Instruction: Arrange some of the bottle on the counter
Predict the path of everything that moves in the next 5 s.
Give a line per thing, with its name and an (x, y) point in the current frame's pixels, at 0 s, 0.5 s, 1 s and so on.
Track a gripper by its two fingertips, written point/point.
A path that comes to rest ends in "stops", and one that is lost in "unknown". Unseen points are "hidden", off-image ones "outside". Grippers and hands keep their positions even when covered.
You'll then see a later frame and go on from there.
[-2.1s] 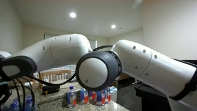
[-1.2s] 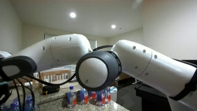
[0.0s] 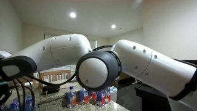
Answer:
gripper: (1, 109)/outside (1, 109)/outside (1, 109)/outside (1, 109)/outside (1, 109)/outside (1, 109)/outside (1, 109)/outside (1, 109)/outside (1, 109)/outside (1, 109)/outside (1, 78)/outside

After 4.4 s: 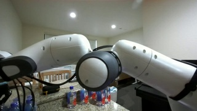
gripper: (1, 109)/outside (1, 86)/outside outside outside (6, 100)/outside outside outside outside outside outside outside

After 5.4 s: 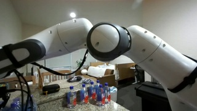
Fiji water bottle: hidden (7, 104) (36, 88) (61, 87) (70, 88) (76, 89) (86, 91) (91, 94) (93, 97) (96, 98) (97, 98)
gripper: outside (8, 89)/outside (38, 74)/(32, 75) (62, 75)/(57, 76) (73, 78)/(69, 78) (76, 79)/(71, 79) (88, 80)/(84, 80) (92, 87)/(88, 87) (93, 87)/(90, 87) (97, 88)/(93, 89) (97, 89)/(94, 90)

